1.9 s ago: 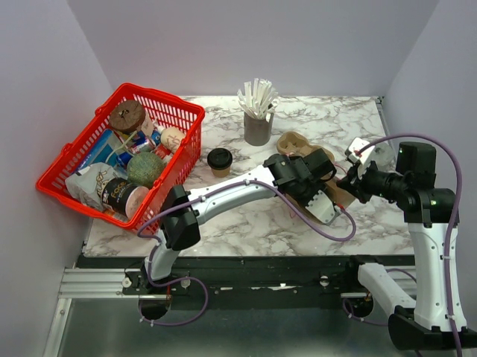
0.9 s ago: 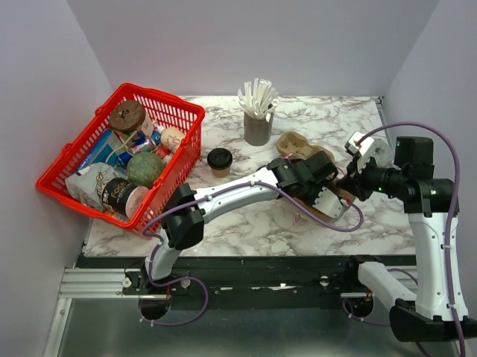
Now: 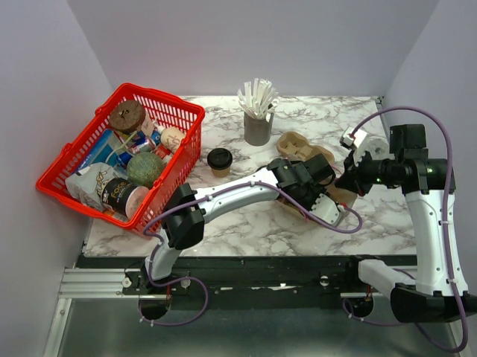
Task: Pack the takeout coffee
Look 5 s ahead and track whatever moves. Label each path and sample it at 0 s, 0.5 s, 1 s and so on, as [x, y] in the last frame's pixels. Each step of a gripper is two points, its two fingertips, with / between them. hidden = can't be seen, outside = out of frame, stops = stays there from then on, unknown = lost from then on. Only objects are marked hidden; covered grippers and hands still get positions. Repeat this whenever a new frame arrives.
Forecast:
paper bag with pink handles: [317, 192] [315, 190] [313, 187] [315, 185] [313, 193] [306, 204] [305, 198] [312, 175] [314, 162] [314, 170] [316, 182]
robot's left gripper: [306, 196]/[301, 203] [307, 192]/[299, 206] [309, 184]/[302, 206] [311, 157]/[312, 187] [287, 182]/[282, 209] [277, 221]/[268, 239] [278, 222]/[273, 234] [304, 180]/[304, 180] [311, 156]/[311, 156] [305, 167]/[305, 167] [298, 156]/[295, 189]
robot's right gripper: [336, 183]/[336, 183] [335, 183]/[335, 183] [336, 179]/[336, 179] [339, 178]/[339, 178] [333, 186]/[333, 186] [330, 190]/[330, 190] [326, 196]/[326, 196] [330, 162]/[330, 162] [337, 135]/[337, 135] [333, 145]/[333, 145] [321, 140]/[340, 119]

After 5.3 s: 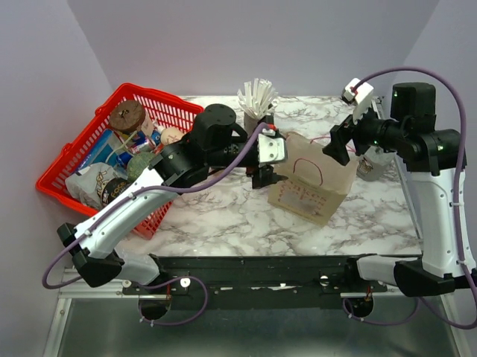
paper bag with pink handles: [314, 180] [314, 178] [315, 174] [330, 130] [326, 138] [323, 146] [332, 175] [332, 175] [331, 176] [330, 179] [329, 183]
brown cardboard cup carrier: hidden hidden hidden [326, 149] hidden hidden hidden hidden hidden hidden [324, 193]
robot's left gripper: [286, 141]/[289, 176] [300, 145]/[303, 171] [312, 161]/[312, 161] [315, 122]/[315, 122] [316, 121]/[316, 121] [316, 122]/[316, 122] [309, 123]/[312, 155] [305, 132]/[306, 163] [308, 147]/[308, 174] [296, 154]/[296, 182] [282, 168]/[283, 195]
robot's right gripper: [325, 149]/[344, 128] [333, 161]/[350, 146] [341, 149]/[341, 149] [366, 102]/[366, 102] [360, 107]/[360, 107] [357, 112]/[357, 112] [340, 139]/[361, 117] [342, 141]/[364, 121] [355, 145]/[372, 129] [355, 156]/[360, 151] [354, 172]/[354, 172]

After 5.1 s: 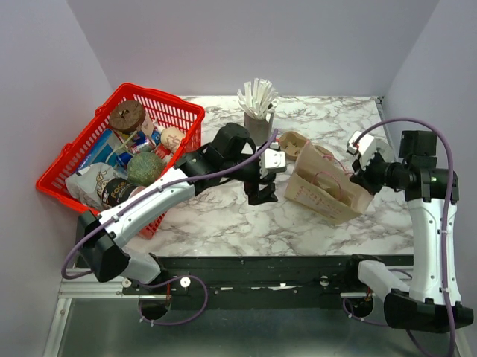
paper bag with pink handles: [329, 184] [318, 205] [315, 211] [315, 201] [322, 176] [325, 173] stops
brown cardboard cup carrier: [324, 193] [313, 200] [308, 203] [309, 199] [317, 190] hidden hidden hidden hidden hidden hidden
robot's left gripper: [277, 173]/[278, 200] [267, 181]/[271, 207] [261, 187]/[267, 212] [253, 167]/[263, 189] [240, 139]/[254, 160] [229, 143]/[231, 167] [227, 142]/[226, 164] [223, 142]/[223, 163] [222, 145]/[223, 165] [221, 148]/[222, 164] [223, 152]/[226, 168]
robot's right gripper: [351, 178]/[351, 178] [337, 195]/[337, 195] [337, 202]/[337, 202] [333, 191]/[333, 191] [348, 161]/[350, 159] [342, 155]/[360, 138] [343, 164]/[363, 146] [342, 163]/[362, 146] [342, 163]/[361, 146] [341, 161]/[361, 144] [347, 147]/[369, 132]

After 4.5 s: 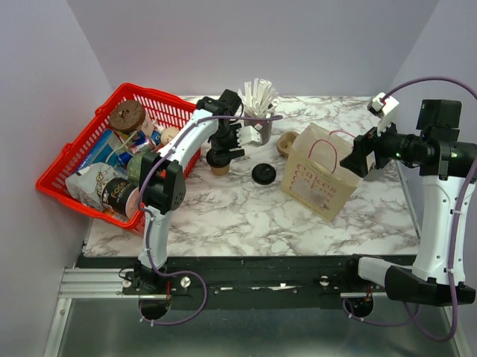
paper bag with pink handles: [325, 173] [325, 173] [325, 173] [325, 173] [319, 178] [319, 179] [317, 181] [315, 187] [313, 199] [311, 204] [306, 208]
brown coffee cup with black lid: [219, 161] [228, 159] [242, 151] [287, 101] [316, 132] [306, 158] hidden hidden hidden hidden hidden
robot's left gripper: [221, 148]/[222, 164] [222, 152]/[226, 168] [232, 133]/[237, 152] [269, 85]/[277, 109] [304, 118]/[304, 145] [295, 142]/[292, 170] [312, 164]/[300, 186] [314, 171]/[304, 192] [311, 180]/[301, 200] [298, 186]/[290, 204] [286, 198]/[286, 198]
robot's right gripper: [341, 162]/[361, 145] [347, 148]/[368, 133] [353, 149]/[369, 135] [356, 152]/[356, 152] [347, 158]/[347, 158] [345, 162]/[345, 162] [345, 162]/[345, 162] [341, 169]/[341, 169] [340, 173]/[340, 173] [338, 188]/[338, 188] [335, 189]/[335, 189]

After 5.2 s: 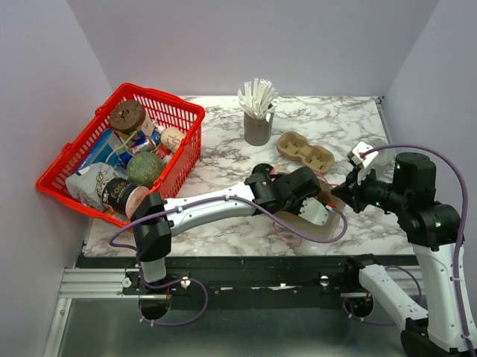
paper bag with pink handles: [306, 206] [304, 208] [302, 205] [299, 206] [293, 209] [293, 204] stops
robot's left gripper: [288, 193]/[288, 193] [291, 193]/[291, 193] [288, 183]/[283, 203] [281, 185]/[276, 206] [277, 191]/[275, 200] [277, 184]/[272, 206] [280, 181]/[275, 206] [282, 182]/[278, 207] [280, 183]/[277, 204] [282, 182]/[277, 205] [282, 183]/[280, 196]
robot's right gripper: [332, 190]/[332, 190] [327, 188]/[327, 188] [327, 189]/[327, 189] [326, 189]/[326, 189] [324, 190]/[324, 190] [324, 186]/[324, 186] [323, 188]/[323, 188] [319, 189]/[319, 189] [325, 185]/[325, 185] [325, 189]/[325, 189] [327, 193]/[327, 193]

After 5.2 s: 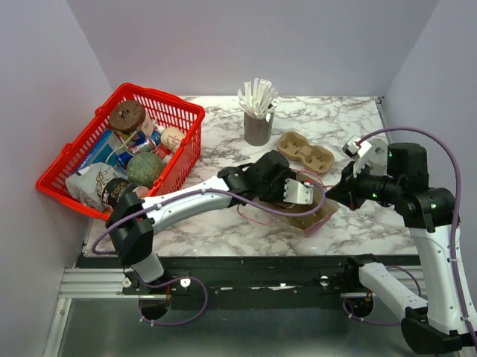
paper bag with pink handles: [295, 202] [295, 202] [294, 202] [294, 201] [296, 198] [300, 192] [304, 184] [303, 185] [306, 177] [312, 181] [318, 188]
brown coffee cup with black lid: hidden hidden hidden hidden hidden hidden [258, 152] hidden [211, 189] [208, 190] [201, 192]
brown cardboard cup carrier: [295, 205] [294, 203] [294, 203] [294, 203] [295, 203] [298, 200] [300, 194] [298, 194] [310, 176] [313, 186] [312, 200]
tan cardboard cup carrier: [306, 152] [306, 152] [306, 152] [306, 152] [306, 152] [306, 152] [306, 152] [306, 151] [309, 147] [312, 144] [312, 144]
robot's left gripper: [280, 181]/[279, 193] [278, 182]/[275, 207] [284, 184]/[275, 208] [288, 181]/[277, 200] [285, 182]/[277, 200] [290, 169]/[287, 191] [244, 147]/[242, 173] [232, 180]/[221, 197] [220, 192]/[210, 207] [219, 188]/[209, 206] [212, 192]/[203, 208]
robot's right gripper: [327, 193]/[327, 193] [326, 194]/[326, 194] [322, 196]/[322, 196] [320, 196]/[320, 196] [324, 191]/[324, 191] [326, 190]/[326, 190] [327, 179]/[327, 179] [328, 169]/[328, 169] [334, 167]/[334, 167] [341, 164]/[341, 164] [347, 170]/[347, 170]

